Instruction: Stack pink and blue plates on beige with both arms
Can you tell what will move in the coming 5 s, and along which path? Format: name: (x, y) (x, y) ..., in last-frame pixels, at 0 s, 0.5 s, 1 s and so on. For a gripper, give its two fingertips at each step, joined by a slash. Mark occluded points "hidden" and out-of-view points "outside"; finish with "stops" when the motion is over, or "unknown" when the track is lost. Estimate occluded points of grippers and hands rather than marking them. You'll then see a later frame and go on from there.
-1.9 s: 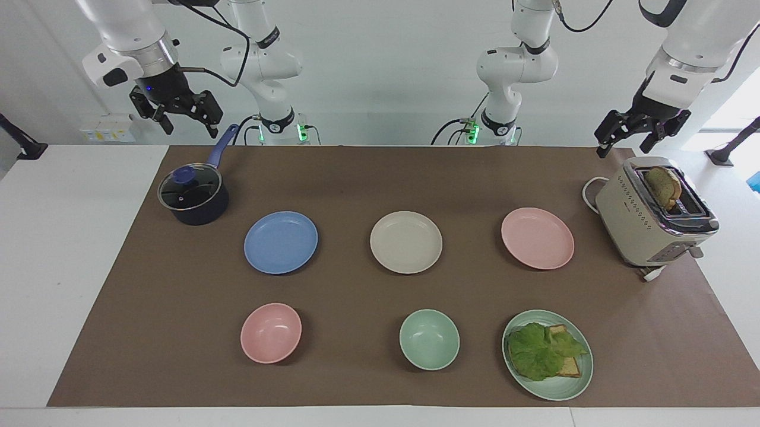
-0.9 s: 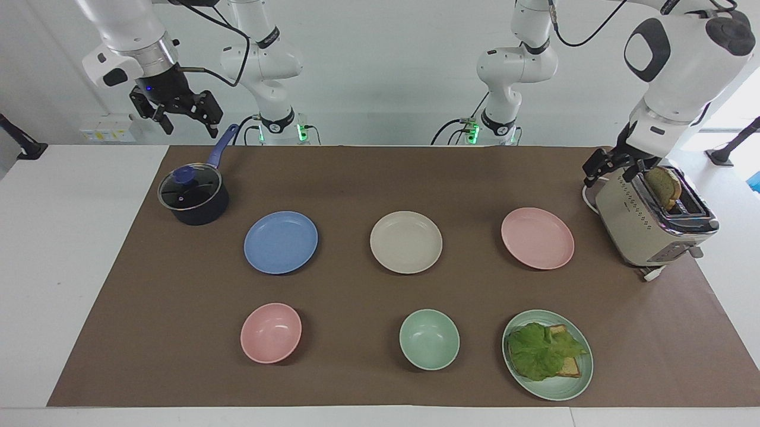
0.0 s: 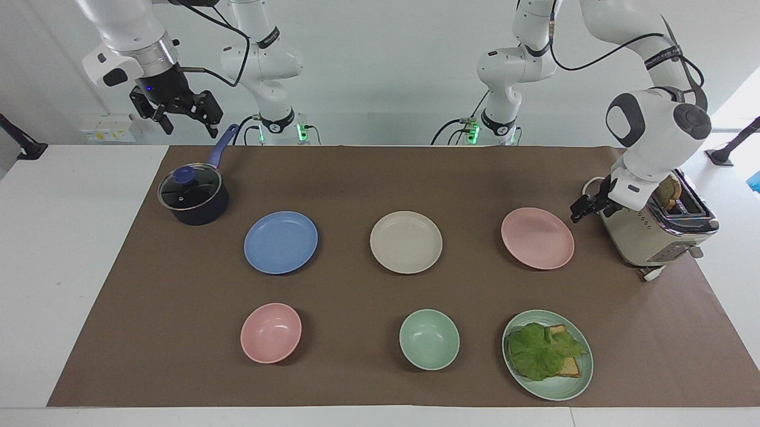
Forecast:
pink plate: (537, 238) (537, 238) (533, 235) (513, 230) (470, 232) (428, 238) (406, 240) stops
robot's left gripper: (565, 233)/(594, 228) (551, 237)/(576, 233) (562, 228)/(565, 227) (546, 218)/(548, 218) (482, 227)/(483, 227) (438, 228)/(439, 227) (435, 229)/(436, 229) (428, 230)/(447, 227) (487, 227)/(516, 223) (562, 203)/(598, 199) (583, 175)/(622, 171)
robot's right gripper: (171, 131)/(213, 134) (171, 131)/(213, 134) (171, 131)/(213, 134) (171, 131)/(213, 134) (166, 141)/(207, 145) (164, 144)/(205, 149) (165, 144)/(205, 149) (170, 151)/(210, 155) (192, 191)/(228, 195) (208, 218)/(241, 221) (223, 232)/(253, 236)

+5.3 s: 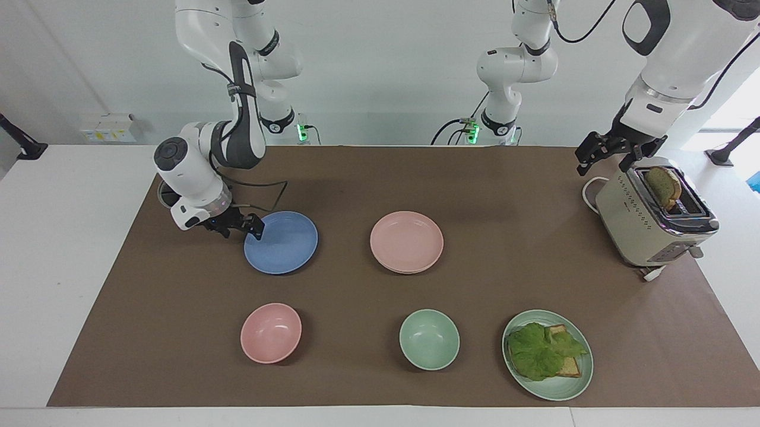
blue plate: (280, 242) (280, 242) (279, 240) (278, 233) (298, 219) (334, 218) (376, 229) (401, 235) stops
robot's right gripper: (229, 236)/(258, 238) (234, 239)/(259, 239) (245, 239)/(249, 239) (240, 225)/(242, 225) (258, 215)/(260, 214) (294, 212)/(296, 212) (341, 226)/(343, 226) (366, 230)/(368, 230) stops

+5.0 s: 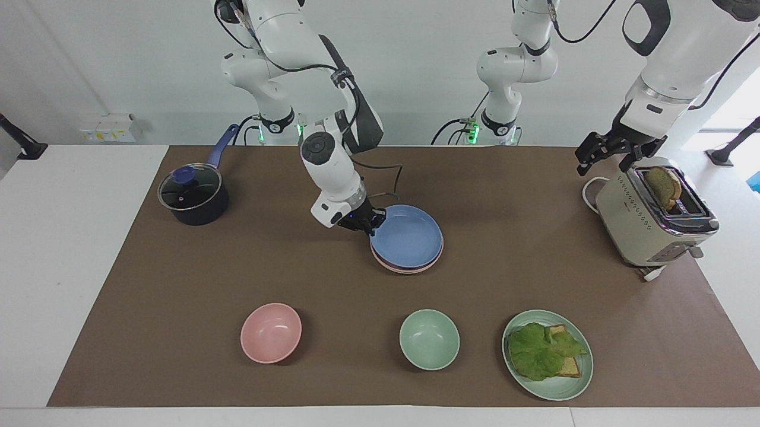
robot's right gripper: (370, 234)/(372, 233) (374, 234)/(376, 234) (370, 236)/(372, 236) (360, 238)/(380, 234) (313, 236)/(346, 232) (261, 217)/(299, 218) (214, 182)/(252, 186) (175, 165)/(213, 169) (162, 136)/(203, 142) (166, 139)/(209, 141) (166, 138)/(209, 139)

